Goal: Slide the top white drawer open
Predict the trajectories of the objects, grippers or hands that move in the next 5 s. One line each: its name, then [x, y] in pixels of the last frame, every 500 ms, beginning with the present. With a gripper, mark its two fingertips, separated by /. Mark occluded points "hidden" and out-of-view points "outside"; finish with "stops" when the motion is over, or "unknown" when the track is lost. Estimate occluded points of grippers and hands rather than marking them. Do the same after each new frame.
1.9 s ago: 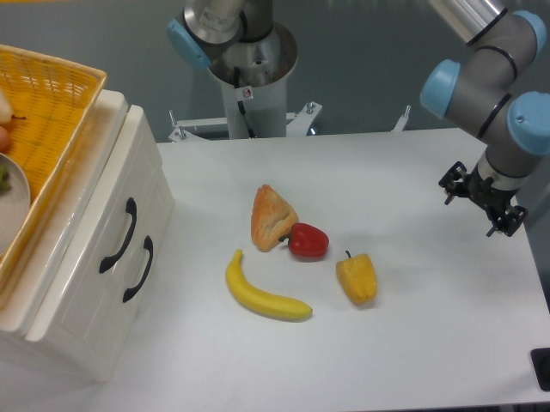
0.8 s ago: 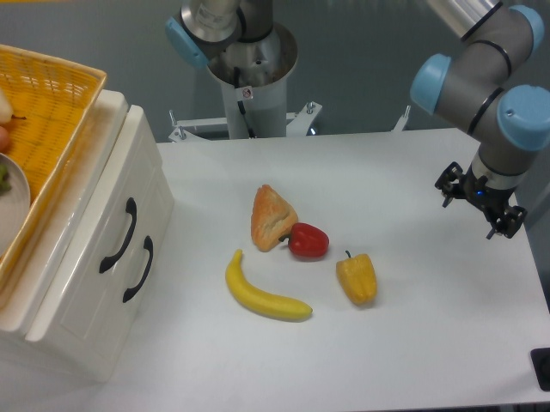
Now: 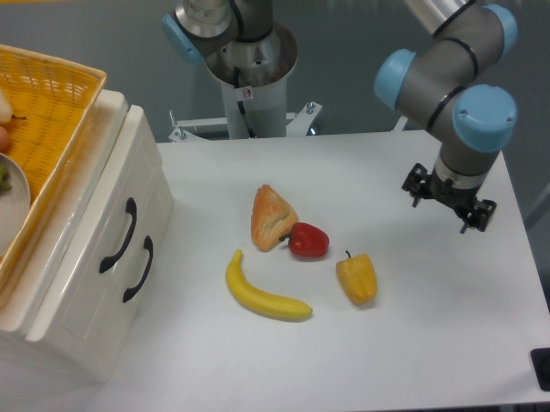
gripper: [460, 229]/[415, 205] [422, 206]/[378, 184] [353, 215]/[306, 198] [276, 214]/[227, 199] [236, 220]/[187, 203] [202, 227]/[151, 207] [191, 242]/[141, 222] [182, 247]/[133, 226] [174, 253]/[125, 231] [169, 251]/[125, 233] [166, 252]/[127, 236]

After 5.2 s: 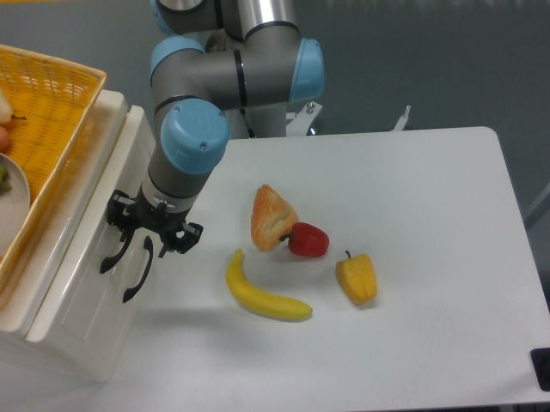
top white drawer: [46, 230] [46, 230] [46, 230] [46, 230] [46, 230] [46, 230] [50, 232] [64, 233] [88, 237] [107, 239] [126, 241]
gripper: [163, 251]/[126, 236] [150, 248]/[118, 234] [145, 247]/[122, 237] [138, 248]/[123, 241] [135, 246]/[124, 241] [132, 245]/[126, 242] [135, 245]/[130, 243] [151, 250]/[146, 247] [177, 255]/[171, 253] [201, 258]/[196, 256] [223, 259]/[217, 257]

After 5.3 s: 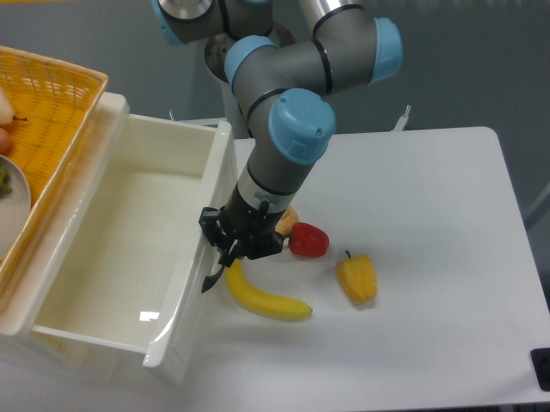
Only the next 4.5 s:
top white drawer: [137, 242] [149, 244] stops
gripper: [227, 261]/[222, 259] [243, 262]/[237, 260] [254, 265]/[247, 262] [271, 267]/[233, 255] [284, 266]/[236, 251] [336, 262]/[284, 245] [409, 244]/[359, 224] [454, 227]/[410, 203] [459, 233]/[423, 201] [465, 232]/[429, 200]

